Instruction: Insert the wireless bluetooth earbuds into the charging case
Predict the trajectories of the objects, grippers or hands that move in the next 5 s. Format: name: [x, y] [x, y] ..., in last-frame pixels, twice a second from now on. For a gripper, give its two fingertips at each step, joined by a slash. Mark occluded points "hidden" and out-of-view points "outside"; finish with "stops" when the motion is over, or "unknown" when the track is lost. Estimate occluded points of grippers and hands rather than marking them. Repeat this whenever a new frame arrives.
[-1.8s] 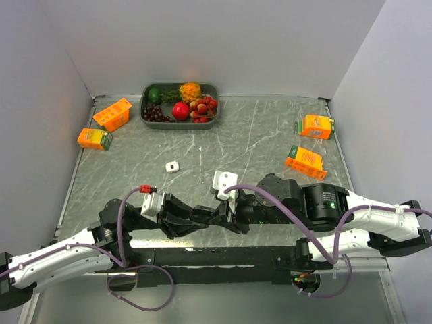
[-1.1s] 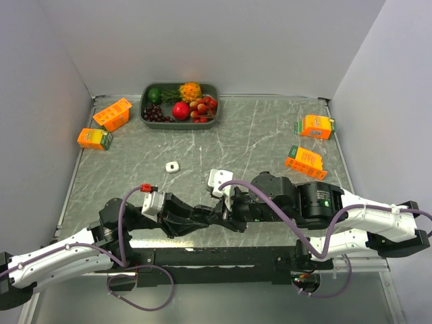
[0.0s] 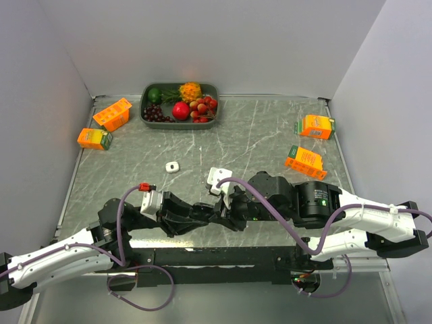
robot's left gripper: [208, 214]/[208, 222] [208, 214]/[208, 222] [208, 211]/[208, 219] [208, 209]/[208, 216] [208, 207]/[208, 215] [209, 207]/[209, 214] [207, 207]/[207, 214] [206, 208]/[206, 215] [206, 209]/[206, 217] [207, 209]/[207, 217] [204, 206]/[204, 214]
robot's right gripper: [210, 218]/[212, 211] [210, 214]/[210, 214] [211, 211]/[211, 211] [213, 208]/[213, 208] [215, 208]/[215, 208] [214, 207]/[214, 207] [213, 206]/[213, 206] [212, 209]/[212, 209] [210, 212]/[210, 212] [211, 218]/[213, 208] [219, 211]/[221, 206]

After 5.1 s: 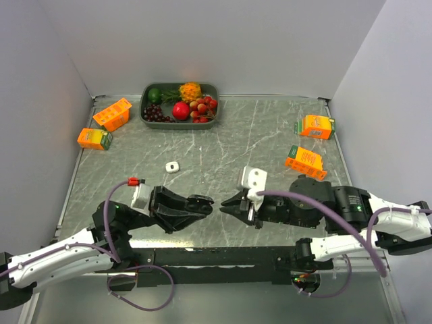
robot's left gripper: [205, 206]/[205, 214] [213, 208]/[212, 216] stops
robot's right gripper: [219, 207]/[220, 204] [198, 213]/[200, 207] [198, 208]/[200, 201] [200, 210]/[202, 203] [202, 208]/[202, 208] [202, 207]/[202, 207] [203, 206]/[203, 206] [203, 208]/[203, 208] [202, 211]/[203, 210] [206, 213]/[208, 203] [212, 195]/[218, 183]

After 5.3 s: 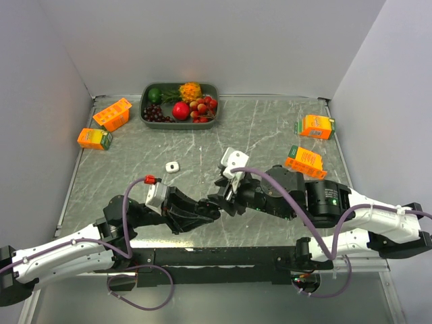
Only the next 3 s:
black charging case: [208, 209] [209, 211] [207, 213] [208, 187] [215, 173] stops
robot's left gripper: [213, 211]/[213, 218] [213, 212]/[213, 220] [212, 211]/[212, 218] [211, 191]/[213, 197] [214, 179]/[218, 179] [218, 173]/[221, 172] [211, 173]/[225, 169]
robot's right gripper: [208, 194]/[215, 182] [209, 192]/[214, 184] [207, 203]/[210, 195] [225, 179]/[232, 172] [226, 187]/[233, 180] [230, 187]/[237, 181] [231, 187]/[239, 181]

